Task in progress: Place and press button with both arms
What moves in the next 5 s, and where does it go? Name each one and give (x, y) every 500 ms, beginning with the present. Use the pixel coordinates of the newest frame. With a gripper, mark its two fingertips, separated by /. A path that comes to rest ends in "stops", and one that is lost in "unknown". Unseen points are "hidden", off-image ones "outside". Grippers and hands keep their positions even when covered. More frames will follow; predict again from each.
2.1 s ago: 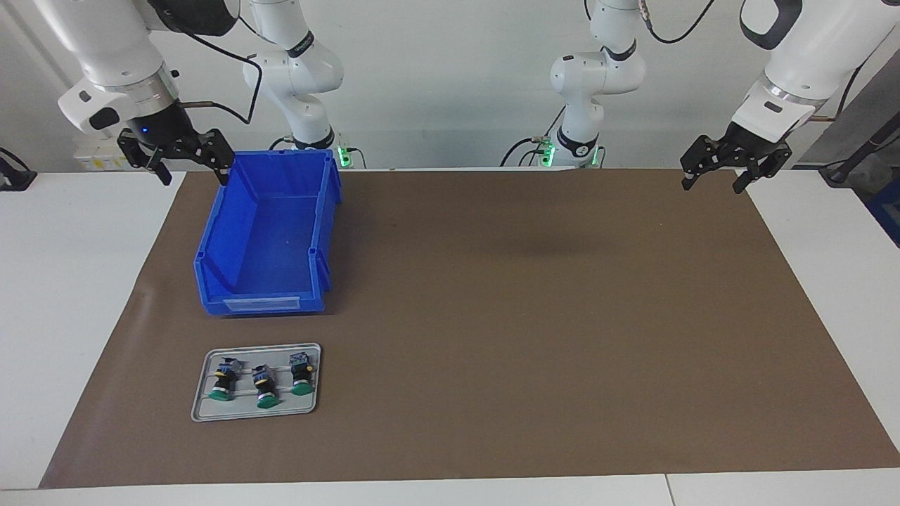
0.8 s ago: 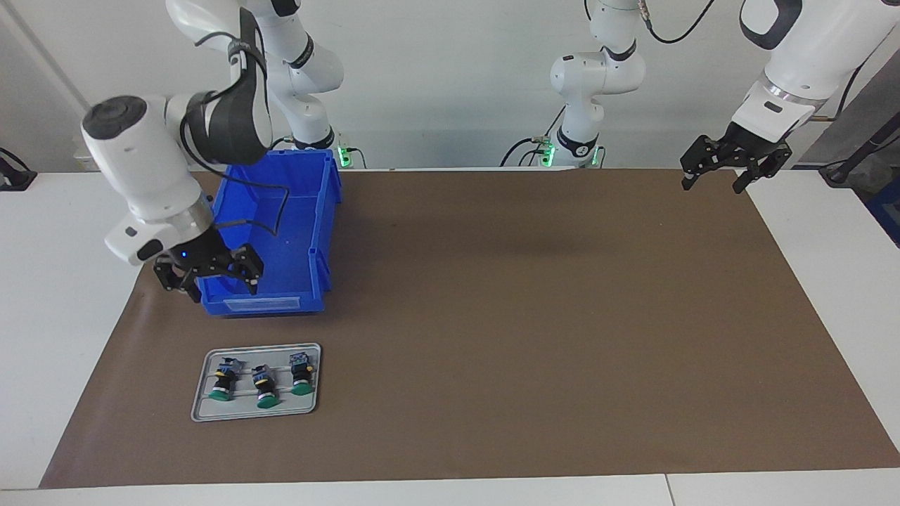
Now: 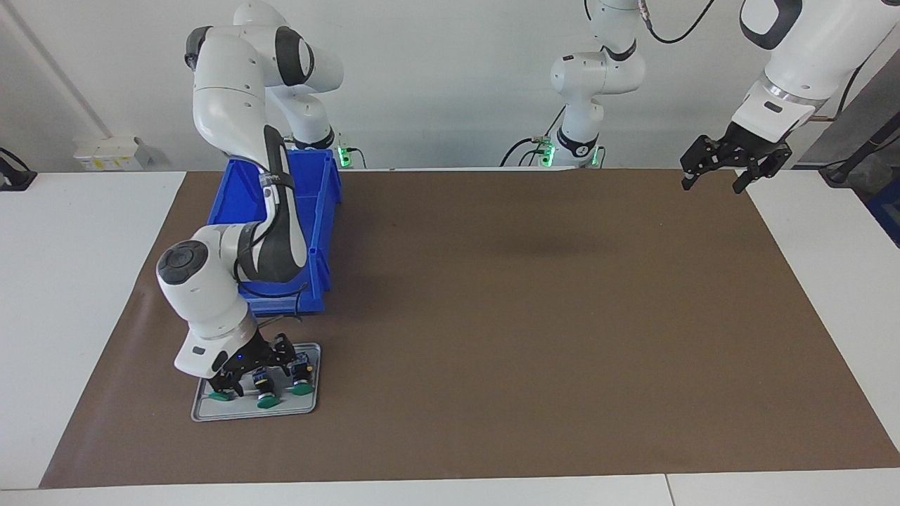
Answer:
green-capped push button: (264, 387) (264, 387) (266, 383) (334, 343) (407, 302) (472, 268) (488, 274) stops
robot's left gripper: (690, 185)/(738, 187) (690, 185)/(738, 187) (690, 185)/(738, 187) (690, 185)/(738, 187) (690, 185)/(738, 187) (690, 185)/(738, 187) (690, 185)/(738, 187) (689, 184)/(737, 186) (681, 168)/(728, 170) (646, 184)/(696, 194) (600, 193)/(639, 220)
robot's right gripper: (242, 393)/(285, 374) (250, 389)/(279, 376) (260, 377)/(276, 373) (318, 327)/(333, 331) (437, 279)/(445, 288) (477, 268)/(478, 278) (496, 272)/(498, 282) (488, 265)/(493, 285) (445, 249)/(459, 278) (361, 236)/(386, 264) (245, 215)/(285, 234)

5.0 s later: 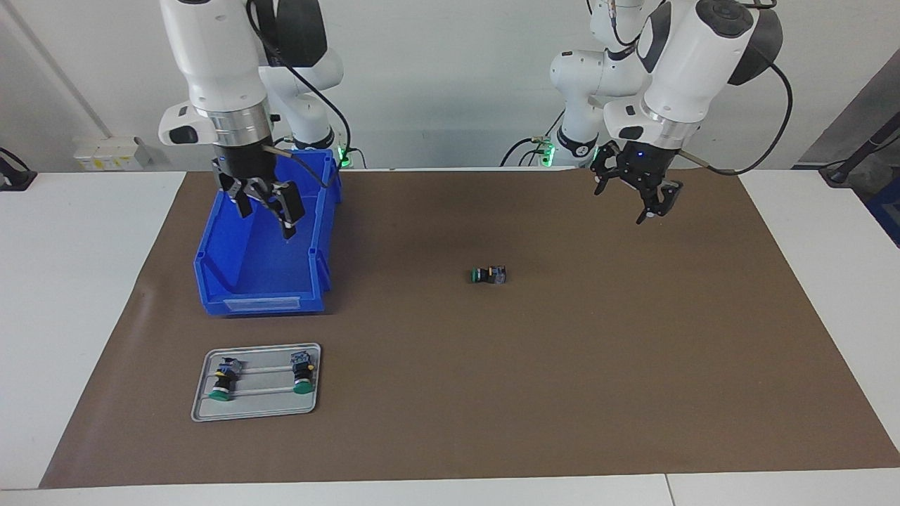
green-capped push button: (488, 275) (488, 275) (488, 275) (488, 275) (488, 275) (488, 275) (493, 278) (529, 279) (540, 281) stops
robot's left gripper: (601, 193)/(640, 220) (551, 209)/(570, 239) (506, 238)/(519, 268) (483, 259)/(494, 288) (474, 266)/(483, 293) (467, 263)/(476, 289) (475, 275)/(479, 288) (510, 277)/(518, 290) (551, 282)/(560, 297) (559, 280)/(569, 295) (531, 276)/(540, 290)
robot's right gripper: (246, 215)/(287, 235) (176, 185)/(225, 195) (176, 170)/(226, 178) (178, 178)/(229, 184) (183, 178)/(234, 184) (190, 180)/(241, 184) (190, 180)/(242, 183) (189, 179)/(241, 182) (186, 177)/(236, 181) stops

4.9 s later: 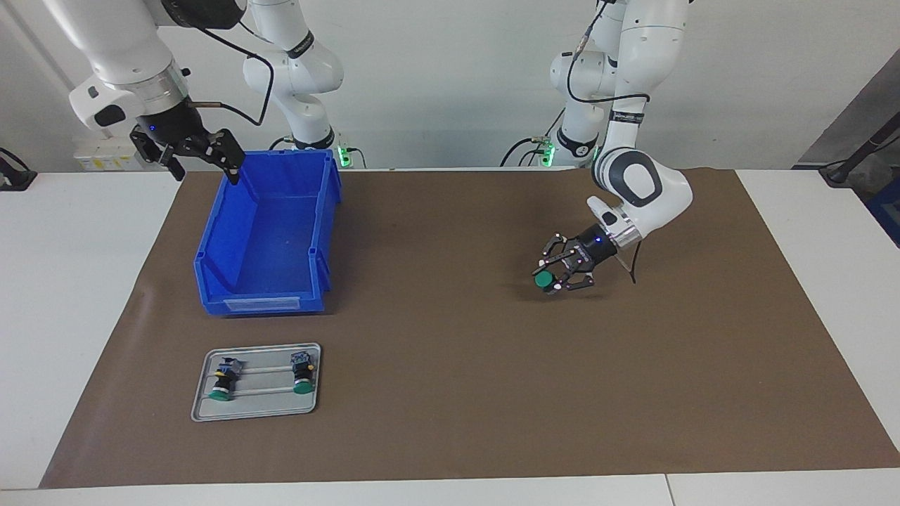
green-capped push button: (547, 282) (521, 272) (516, 261) stops
robot's left gripper: (536, 278)/(545, 292) (512, 266)/(521, 280) (506, 251)/(513, 265) (507, 249)/(516, 265) (516, 241)/(532, 271) (549, 239)/(564, 270) (591, 227)/(610, 258) (609, 224)/(639, 249) (589, 233)/(591, 234) (533, 231)/(533, 231) (520, 244)/(521, 244)

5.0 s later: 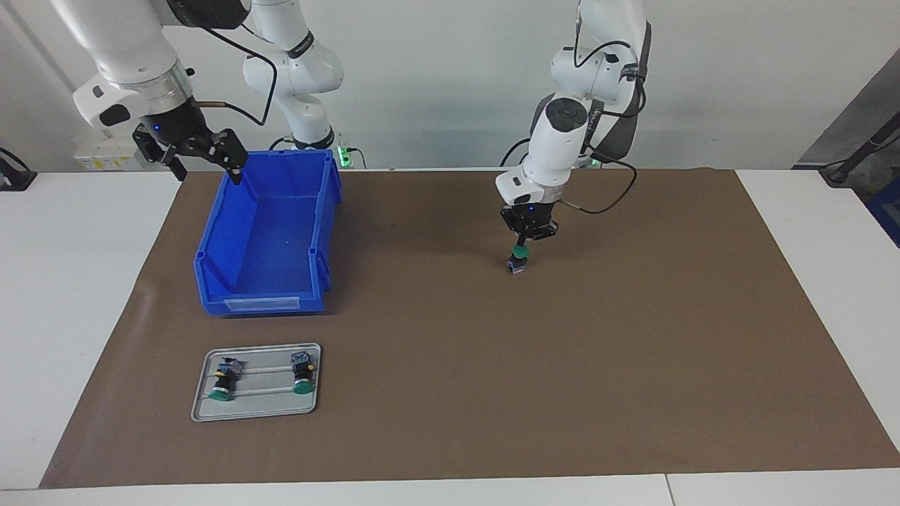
robot's left gripper: (520, 244)/(521, 244) (520, 249)/(520, 249) (519, 240)/(527, 243) (561, 234)/(602, 242) (623, 208)/(669, 213) (672, 179)/(722, 182) stops
robot's right gripper: (185, 177)/(236, 181) (185, 177)/(236, 181) (185, 177)/(236, 181) (185, 177)/(236, 181) (184, 168)/(235, 172) (257, 182)/(308, 184) (398, 201)/(445, 197) (490, 251)/(529, 241) (501, 264)/(535, 252) stops

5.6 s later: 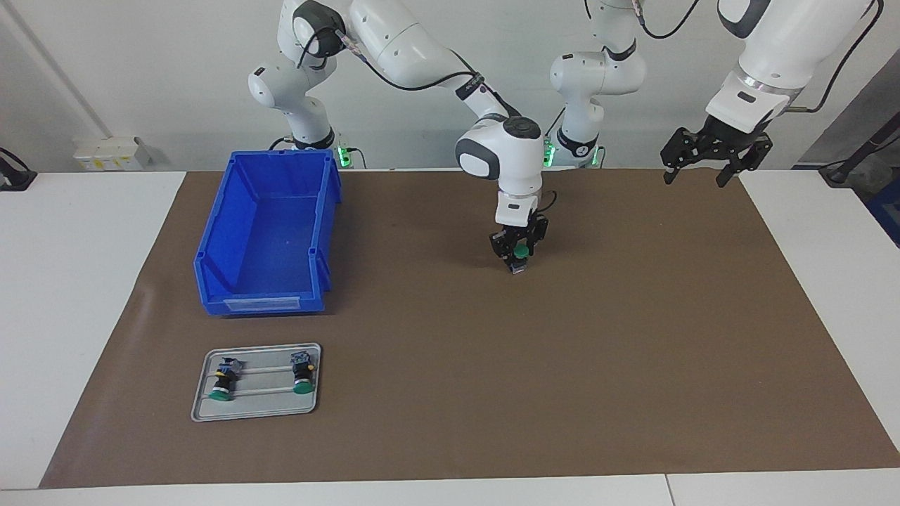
green-capped push button: (517, 259) (506, 252) (460, 244) (320, 236) (259, 249) (266, 254) (268, 258) stops
robot's right gripper: (508, 265)/(530, 256) (512, 264)/(526, 258) (459, 245)/(479, 242) (294, 234)/(317, 232) (251, 252)/(272, 250) (256, 258)/(274, 256) (262, 262)/(279, 259) (255, 262)/(285, 258) (224, 247)/(268, 242) (192, 204)/(242, 203) (152, 165)/(208, 168)

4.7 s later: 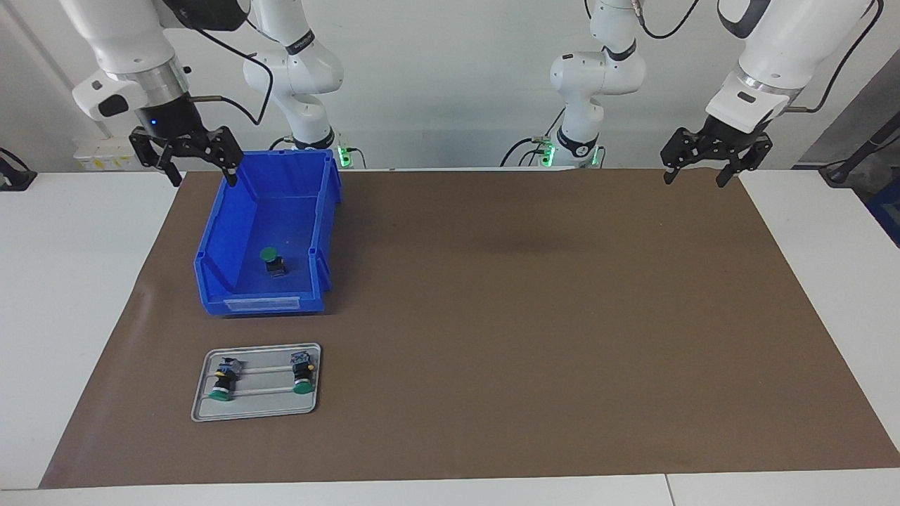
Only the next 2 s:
robot's right gripper: (180, 183)/(231, 184) (151, 174)/(207, 177) (156, 169)/(210, 173) (170, 169)/(222, 171) (171, 170)/(224, 172)

